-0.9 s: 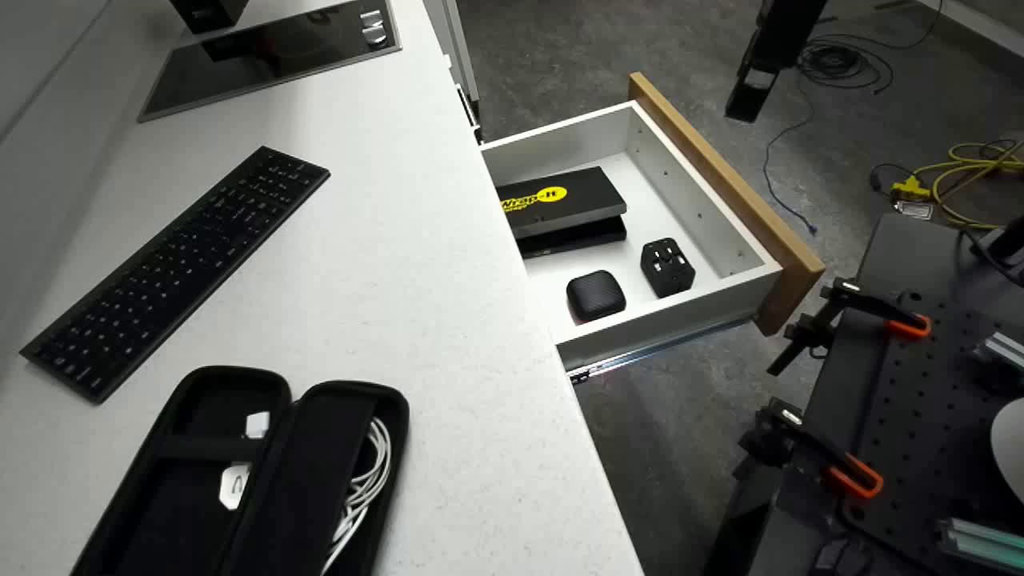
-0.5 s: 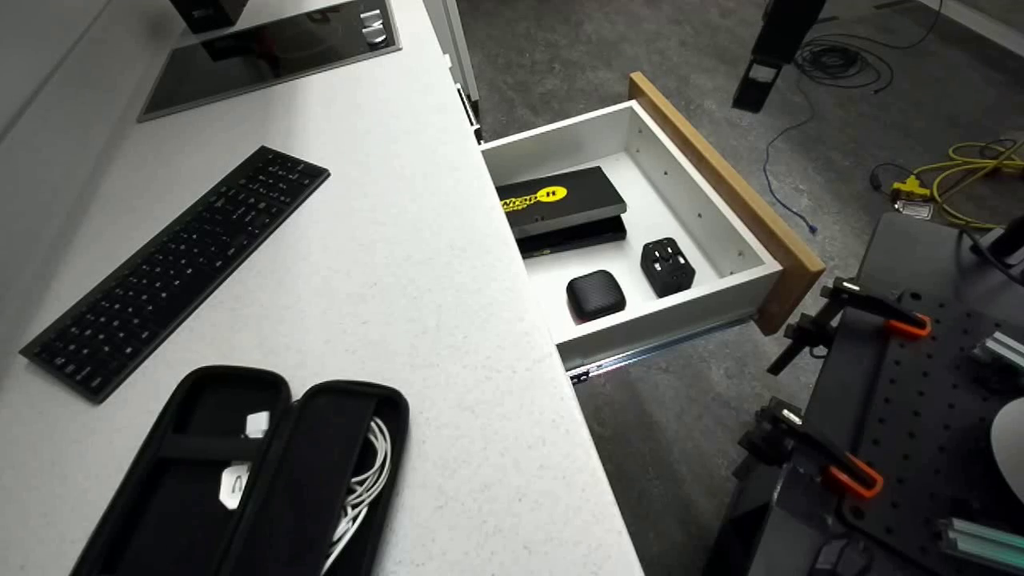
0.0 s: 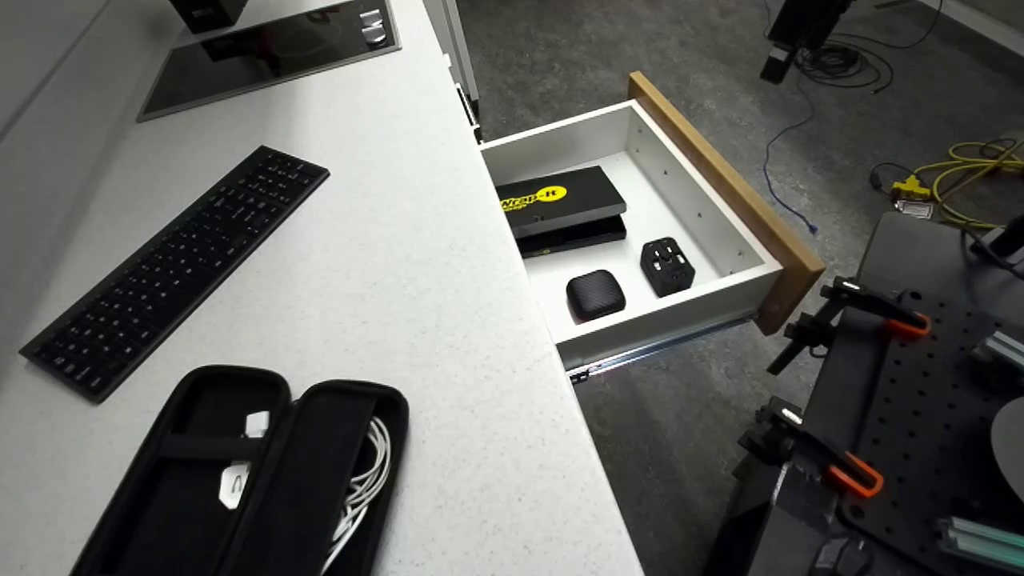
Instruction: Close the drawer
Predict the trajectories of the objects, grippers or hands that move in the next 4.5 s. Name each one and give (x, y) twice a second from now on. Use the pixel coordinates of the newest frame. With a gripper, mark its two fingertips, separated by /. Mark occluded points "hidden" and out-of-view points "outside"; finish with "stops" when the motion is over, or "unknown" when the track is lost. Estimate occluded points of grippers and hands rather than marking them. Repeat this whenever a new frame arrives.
white drawer with wooden front: (621, 230) (621, 230) (621, 230) (613, 233) (590, 239) (568, 246) (534, 256) (523, 259) (497, 267) (445, 283)
black box with yellow logo: (550, 211) (550, 211) (550, 211) (543, 213) (522, 219) (501, 225) (470, 234) (461, 237) hidden hidden
small rounded black case: (595, 296) (595, 296) (595, 296) (587, 298) (564, 306) (541, 313) hidden hidden hidden hidden
black travel plug adapter: (667, 267) (667, 267) (667, 267) (660, 270) (637, 277) (614, 284) (580, 296) (570, 299) (544, 307) hidden
black robot gripper: (770, 80)/(806, 56) (767, 98)/(812, 69) (757, 104)/(806, 76) (730, 117)/(778, 94) (687, 130)/(733, 122) (645, 144)/(687, 151) (608, 158)/(650, 165) (598, 162)/(642, 166) (577, 176)/(620, 181) (529, 200)/(570, 206)

